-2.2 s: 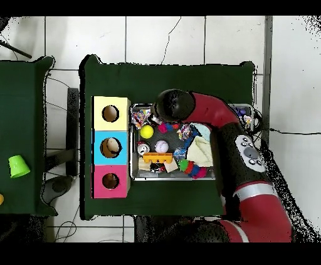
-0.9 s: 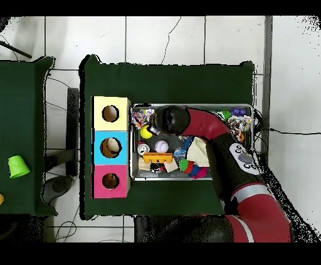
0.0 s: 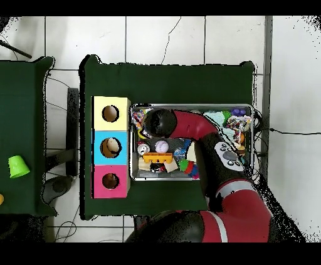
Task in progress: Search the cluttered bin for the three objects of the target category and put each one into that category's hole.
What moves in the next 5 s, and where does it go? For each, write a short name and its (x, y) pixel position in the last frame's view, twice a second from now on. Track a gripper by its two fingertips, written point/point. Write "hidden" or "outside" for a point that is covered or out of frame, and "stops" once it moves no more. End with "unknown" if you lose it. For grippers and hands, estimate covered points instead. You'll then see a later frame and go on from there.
crumpled colorful paper: (142, 118) (142, 118) (142, 118) (142, 118) (142, 118) (142, 118) hidden hidden hidden hidden (159, 114)
gripper: (149, 126)/(149, 126) (148, 127)/(148, 127) (149, 127)/(149, 126) (146, 130)/(150, 121) (146, 128)/(150, 120) (143, 127)/(147, 118) (138, 124)/(143, 116) (137, 120)/(142, 112) (140, 114)/(140, 114) (140, 114)/(140, 114) (158, 116)/(158, 116)

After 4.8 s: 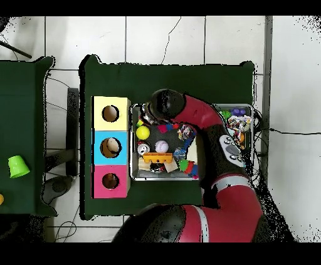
crumpled colorful paper: (148, 115) (171, 114) (186, 115) (182, 121) (182, 125) (181, 126) (179, 126) (179, 126) (174, 130) (172, 132) (171, 134)
gripper: (147, 114)/(147, 114) (174, 118)/(174, 118) (185, 118)/(185, 118) (182, 121)/(182, 121) (180, 125)/(180, 125) (178, 128)/(178, 128) (176, 127)/(176, 127) (176, 126)/(176, 126) (172, 129)/(172, 129) (169, 133)/(169, 133) (169, 135)/(169, 135)

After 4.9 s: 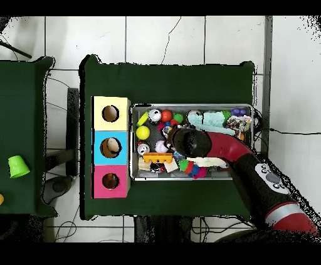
crumpled colorful paper: (171, 134) (171, 134) (170, 135) (170, 134) (170, 134) (172, 132) (172, 132) (160, 132) (159, 132) (157, 133) (156, 134)
gripper: (169, 135)/(169, 135) (168, 136)/(168, 136) (167, 138)/(167, 138) (165, 142)/(169, 133) (166, 142)/(170, 133) (170, 141)/(174, 133) (172, 140)/(177, 132) (157, 137)/(160, 128) (158, 139)/(161, 130) (153, 139)/(156, 130) (147, 140)/(149, 131)

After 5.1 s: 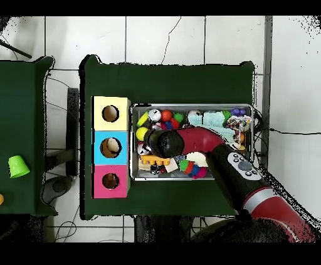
gripper: (147, 140)/(149, 131) (146, 139)/(148, 130) (148, 136)/(151, 126) (153, 140)/(157, 130) (164, 141)/(167, 132) (172, 146)/(176, 137) (173, 149)/(176, 140) (171, 144)/(174, 136) (175, 140)/(177, 131) (175, 132)/(177, 124) (178, 128)/(179, 119)

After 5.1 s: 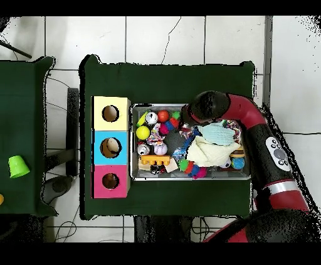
gripper: (178, 128)/(179, 119) (185, 124)/(187, 115) (196, 116)/(198, 107) (198, 114)/(200, 105) (196, 113)/(198, 104) (196, 113)/(198, 104) (196, 113)/(198, 104) (195, 114)/(198, 105) (194, 118)/(197, 109) (194, 121)/(196, 111) (187, 120)/(189, 111)

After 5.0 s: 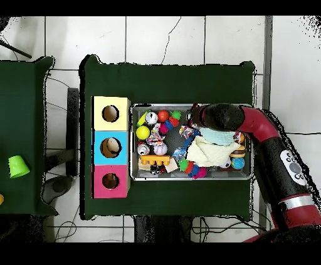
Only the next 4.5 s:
gripper: (184, 122)/(186, 113) (177, 125)/(180, 116) (177, 125)/(180, 116) (178, 124)/(180, 116) (181, 119)/(182, 110) (183, 118)/(185, 109) (184, 119)/(185, 110) (187, 125)/(188, 115) (194, 121)/(193, 111) (199, 112)/(198, 103)

